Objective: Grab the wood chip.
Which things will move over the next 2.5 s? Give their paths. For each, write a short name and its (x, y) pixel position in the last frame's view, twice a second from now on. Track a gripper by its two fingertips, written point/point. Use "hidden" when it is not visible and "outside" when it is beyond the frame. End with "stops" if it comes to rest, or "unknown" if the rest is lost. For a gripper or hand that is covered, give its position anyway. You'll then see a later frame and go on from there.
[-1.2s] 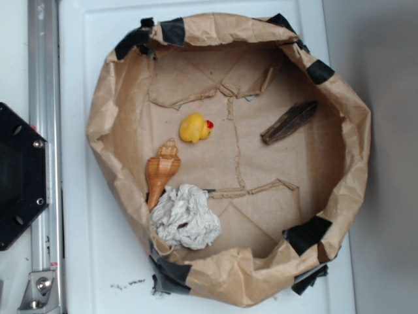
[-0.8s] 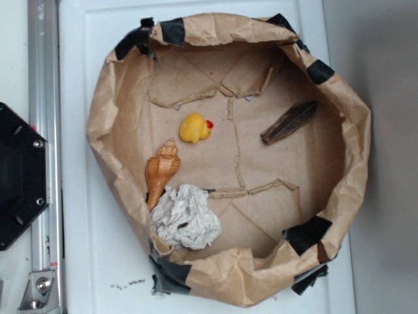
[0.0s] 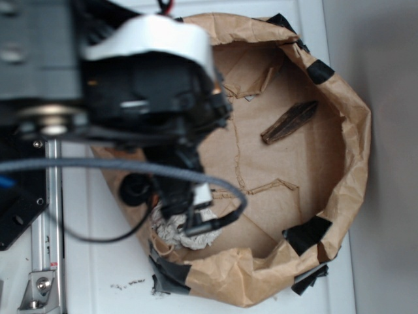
dark brown wood chip: (290, 122) (290, 122) (289, 122) (288, 122) (271, 124) (253, 117)
black robot gripper: (178, 154)/(175, 82) (241, 142)/(241, 84) (265, 138)/(263, 93) (289, 135)/(284, 103) (276, 133)/(273, 111) (255, 127)/(253, 106)

